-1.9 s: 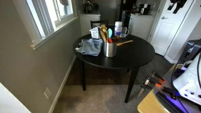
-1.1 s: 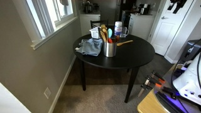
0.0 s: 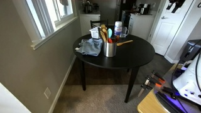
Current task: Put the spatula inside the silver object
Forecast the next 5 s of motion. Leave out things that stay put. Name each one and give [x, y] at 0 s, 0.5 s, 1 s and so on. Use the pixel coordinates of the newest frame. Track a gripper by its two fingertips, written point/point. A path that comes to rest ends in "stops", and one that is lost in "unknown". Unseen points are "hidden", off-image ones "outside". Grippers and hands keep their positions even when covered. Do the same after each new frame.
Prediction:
gripper: [173, 13]/[168, 10] [164, 15]/[160, 13] [158, 18]/[154, 16] [157, 18]/[153, 17] [156, 18]/[152, 17] [150, 20]/[147, 21] [140, 22]/[140, 24] [135, 23]/[136, 25] [134, 25]/[137, 27] [134, 25]/[137, 27] [130, 30]/[133, 32]

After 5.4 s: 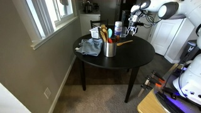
wooden spatula: [124, 43] [124, 43] [124, 43] [124, 43] [124, 42] [123, 42] [123, 42] [124, 43] [124, 40] [121, 35] [117, 30]
gripper: [129, 35]/[133, 36] [128, 39]/[133, 40] [128, 41]/[133, 42] [129, 41]/[133, 43] [128, 40]/[132, 42] [126, 40]/[130, 42] [125, 41]/[130, 43] [126, 42]/[129, 43] [127, 40]/[128, 40] [125, 34]/[126, 35] [121, 33]/[122, 33]

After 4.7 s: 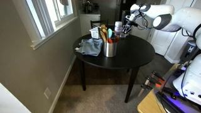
wooden spatula: [119, 33] [116, 27] [113, 23] [110, 21] [110, 20] [110, 19] [110, 19] [110, 18] [110, 20] [109, 22] [104, 21]
gripper: [123, 34]/[124, 34] [119, 31]/[121, 31] [116, 26]/[117, 27] [111, 26]/[113, 27] [111, 26]/[113, 26] [113, 25]/[115, 25] [110, 27]/[112, 27] [110, 27]/[112, 27] [112, 29]/[115, 29] [112, 31]/[114, 31] [106, 30]/[108, 30]

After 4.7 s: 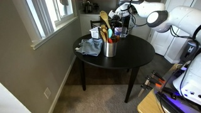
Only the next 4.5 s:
wooden spatula: [107, 21] [102, 22] [100, 21] [104, 19] [105, 21] [105, 25] [104, 28] [104, 31] [103, 33] [103, 33]
gripper: [109, 30]/[111, 30] [103, 30]/[106, 30] [104, 30]/[106, 30] [108, 28]/[110, 28] [108, 26]/[110, 26] [108, 26]/[112, 25] [107, 25]/[115, 25] [110, 27]/[117, 26] [112, 26]/[119, 25] [113, 26]/[120, 26]

